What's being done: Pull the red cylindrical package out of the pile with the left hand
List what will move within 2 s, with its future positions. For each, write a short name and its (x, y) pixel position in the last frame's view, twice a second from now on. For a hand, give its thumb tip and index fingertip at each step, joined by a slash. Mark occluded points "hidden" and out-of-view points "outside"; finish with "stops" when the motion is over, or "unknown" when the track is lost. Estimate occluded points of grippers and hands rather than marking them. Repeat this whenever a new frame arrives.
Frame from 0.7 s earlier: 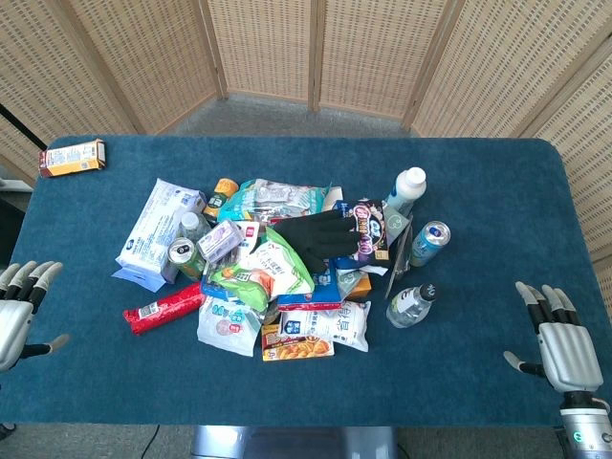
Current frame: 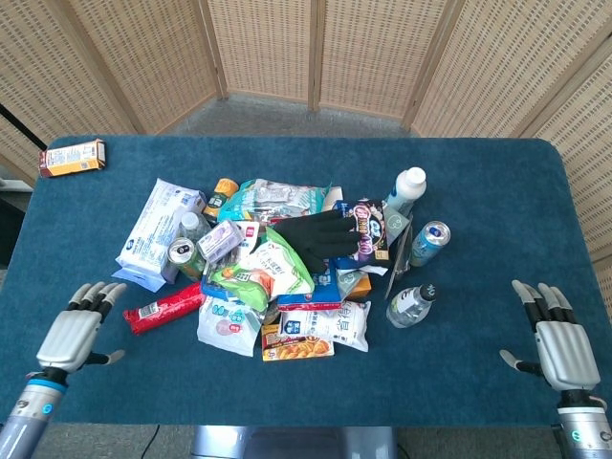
red cylindrical package: (170, 307) (170, 307) (177, 307) (146, 309) (107, 302)
left hand: (123, 353)/(125, 285) (150, 344)/(144, 284) (161, 337)/(159, 303) (128, 339)/(123, 303) (93, 339)/(86, 301)

